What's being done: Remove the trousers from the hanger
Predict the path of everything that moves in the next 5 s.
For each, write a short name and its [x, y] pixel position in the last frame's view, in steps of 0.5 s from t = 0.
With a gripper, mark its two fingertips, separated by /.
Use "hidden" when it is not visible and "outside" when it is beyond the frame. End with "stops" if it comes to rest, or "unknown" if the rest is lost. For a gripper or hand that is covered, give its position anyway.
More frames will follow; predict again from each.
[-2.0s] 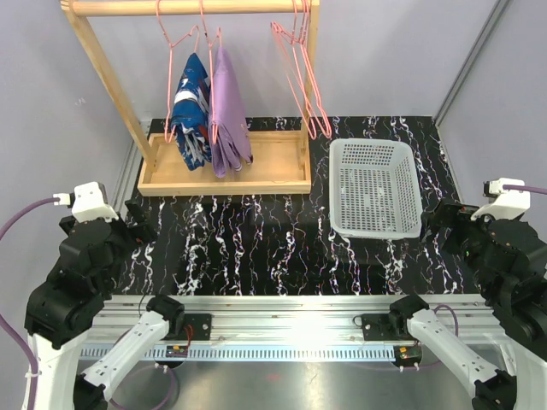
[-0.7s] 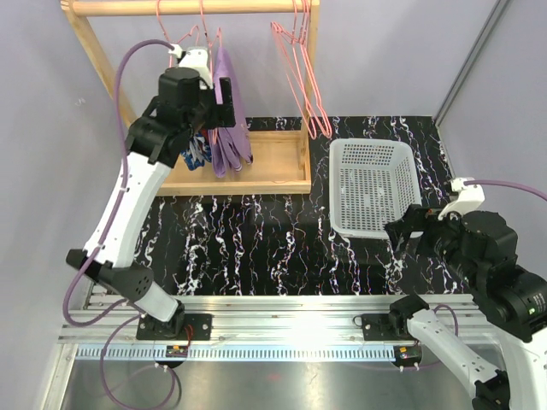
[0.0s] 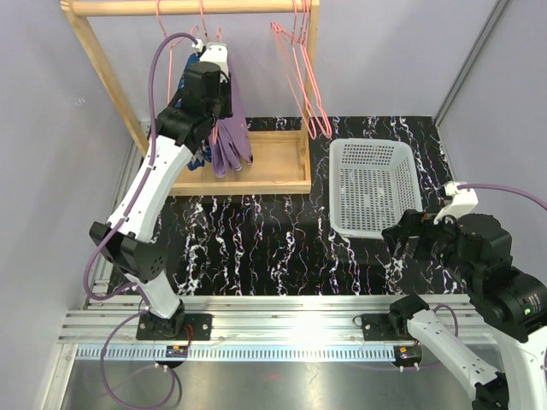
purple trousers: [229, 120] [235, 121] [227, 101] [222, 132] [233, 172] [235, 169] [234, 164] [224, 157] [218, 152] [224, 154] [227, 157]
pink hanger: [214, 75] [217, 76] [210, 60] [199, 87] [204, 132] [217, 129] [206, 122] [188, 113] [176, 110] [179, 109] [186, 111]
robot's left gripper: [215, 100]/[225, 101] [215, 99]/[215, 99] [209, 82]/[209, 82] [205, 114]/[205, 114] [214, 158]/[214, 158] [229, 158]/[230, 158] [222, 149]/[223, 149] [213, 139]/[213, 139] [203, 134]/[203, 134] [206, 133]/[206, 133] [207, 137]/[207, 137]
robot's right gripper: [384, 231]/[418, 229] [380, 232]/[414, 230] [380, 233]/[414, 231] [372, 223]/[402, 211] [300, 196]/[323, 180] [240, 222]/[265, 194] [238, 220]/[266, 195] [239, 231]/[266, 208] [230, 221]/[258, 199] [231, 211]/[261, 188] [218, 195]/[250, 171]

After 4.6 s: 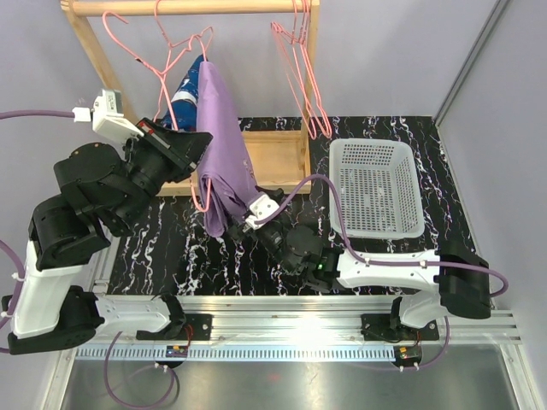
purple trousers: [225, 155] [228, 158] [230, 161] [236, 165] [237, 168] [226, 165] [216, 162] [218, 163] [220, 163] [221, 162] [222, 157]
pink hanger: [180, 108] [187, 111] [193, 114] [203, 115] [207, 116] [196, 117] [187, 116] [187, 117] [188, 118] [187, 117] [186, 113]
robot's left gripper: [207, 134]/[207, 133] [207, 139]/[207, 139] [213, 143]/[213, 143] [227, 143]/[227, 143] [223, 144]/[224, 144] [214, 147]/[214, 147] [208, 142]/[208, 142] stops
robot's right gripper: [226, 210]/[255, 187] [216, 190]/[249, 165] [218, 172]/[247, 149] [225, 166]/[249, 140] [235, 191]/[260, 159] [225, 202]/[252, 168] [209, 198]/[237, 165] [209, 193]/[238, 160] [212, 191]/[241, 158] [212, 178]/[240, 152] [212, 168]/[235, 145]

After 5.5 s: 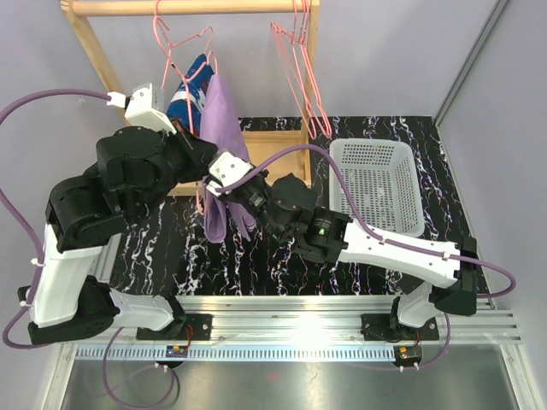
purple trousers: [226, 163] [229, 172] [271, 151] [321, 129] [370, 185] [372, 196] [399, 187] [403, 190] [394, 196] [381, 190] [372, 182]
pink hanger: [194, 117] [199, 136] [203, 152] [208, 168] [204, 168] [202, 168] [195, 169] [199, 170] [203, 170] [205, 172] [202, 175]
robot's left gripper: [213, 145]/[213, 145] [208, 163]/[208, 163] [209, 186]/[209, 186] [211, 196]/[211, 196] [208, 197]/[208, 197] [207, 197]/[207, 197] [201, 197]/[201, 197] [203, 198]/[204, 198] [208, 199]/[208, 199] stops
robot's right gripper: [219, 155]/[220, 153] [238, 139]/[240, 138] [256, 114]/[259, 113] [348, 87]/[351, 86] [386, 151]/[388, 150] [389, 153]/[391, 152] [425, 139]/[427, 138] [440, 143]/[442, 143] [415, 156]/[416, 155] [382, 155]/[383, 155] [382, 140]/[384, 139]

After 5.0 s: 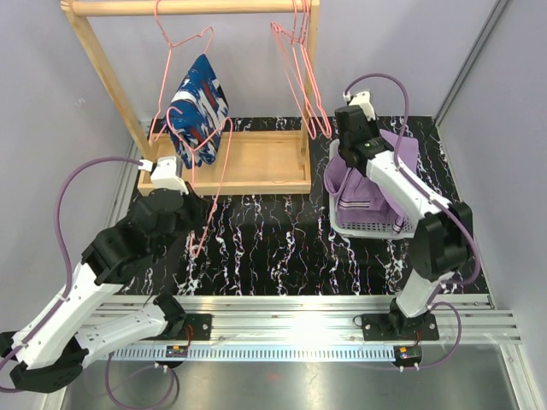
purple trousers: [372, 182] [373, 167] [379, 171] [384, 193] [383, 197] [376, 187] [372, 189] stops
pink hanger: [202, 175] [200, 176] [202, 178] [205, 181] [203, 182] [198, 185] [197, 186] [196, 179] [195, 167] [197, 149] [194, 143]
robot's left gripper: [206, 202]/[206, 202] [205, 204]/[206, 204] [204, 205]/[204, 205] [210, 208]/[210, 208] [206, 209]/[207, 209] [203, 212]/[204, 212] [203, 213]/[203, 213] [201, 208]/[202, 208] [200, 199]/[200, 199] [201, 180]/[201, 180] [197, 179]/[197, 179]
robot's right gripper: [381, 139]/[382, 139] [404, 121]/[406, 121] [447, 130]/[449, 130] [423, 148]/[424, 147] [376, 156]/[377, 156] [359, 153]/[360, 153] [352, 150]/[369, 152] [350, 154]/[377, 160] [345, 183]/[371, 187] [356, 150]/[384, 156] [343, 173]/[360, 177]

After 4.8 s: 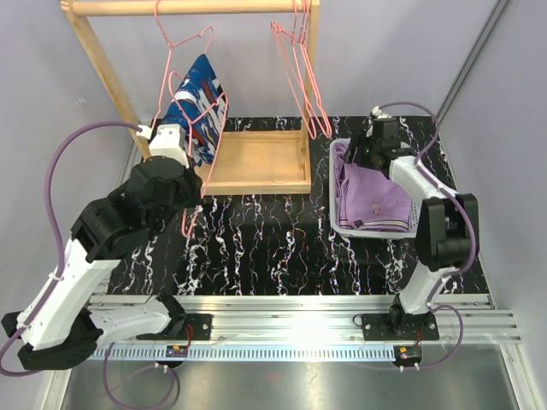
pink hanger: [197, 149] [190, 130] [213, 111] [236, 80] [250, 65] [251, 69] [246, 66] [258, 68] [250, 68] [259, 68] [254, 66]
bunch of pink hangers: [303, 73] [303, 73] [303, 73] [303, 73] [303, 73] [301, 73] [293, 72] [287, 71] [291, 70] [295, 71] [300, 71]
robot's left gripper: [199, 180]/[199, 180] [193, 164]/[193, 164] [212, 143]/[212, 143] [234, 109]/[234, 109] [252, 93]/[253, 93] [221, 100]/[256, 102] [135, 115]/[178, 108] [133, 101]/[169, 97] [164, 92]/[174, 91] [175, 90]/[175, 90] [175, 83]/[176, 83]
robot's right gripper: [345, 158]/[362, 162] [343, 178]/[359, 182] [368, 130]/[398, 138] [377, 197]/[403, 190] [362, 230]/[381, 219] [363, 237]/[384, 226] [368, 236]/[391, 228] [363, 244]/[385, 233] [361, 248]/[381, 235] stops

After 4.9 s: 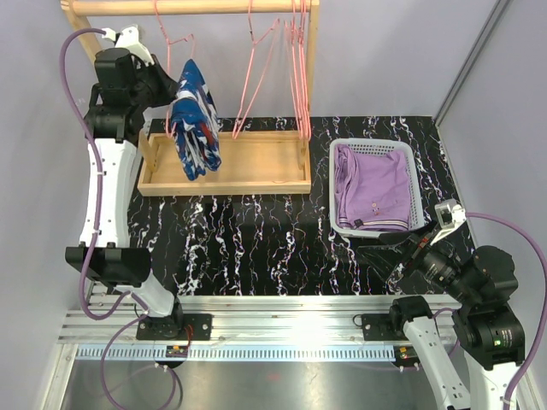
blue patterned trousers: [195, 121] [193, 120] [195, 116] [196, 114] [198, 113] [202, 132] [202, 165] [196, 189] [197, 193] [197, 188] [196, 179]
pink hanger: [174, 68] [174, 64] [176, 56] [179, 55] [180, 56] [180, 79] [177, 122] [170, 149] [169, 153] [167, 150] [161, 150]
robot's left gripper: [175, 84]/[175, 84] [176, 76]/[176, 76] [176, 64]/[176, 64] [177, 56]/[178, 56] [177, 60]/[177, 60] [179, 83]/[179, 83] [177, 146]/[178, 146] [172, 156]/[172, 156] [171, 159]/[171, 158] [170, 153]/[170, 153] [165, 157]/[165, 157]
robot's right gripper: [360, 247]/[380, 234] [360, 247]/[380, 234] [360, 246]/[380, 234] [361, 244]/[381, 233] [361, 242]/[383, 230] [347, 226]/[365, 209] [283, 229]/[299, 205] [200, 242]/[225, 209] [187, 205]/[217, 180] [184, 205]/[212, 181] [187, 192]/[210, 172]

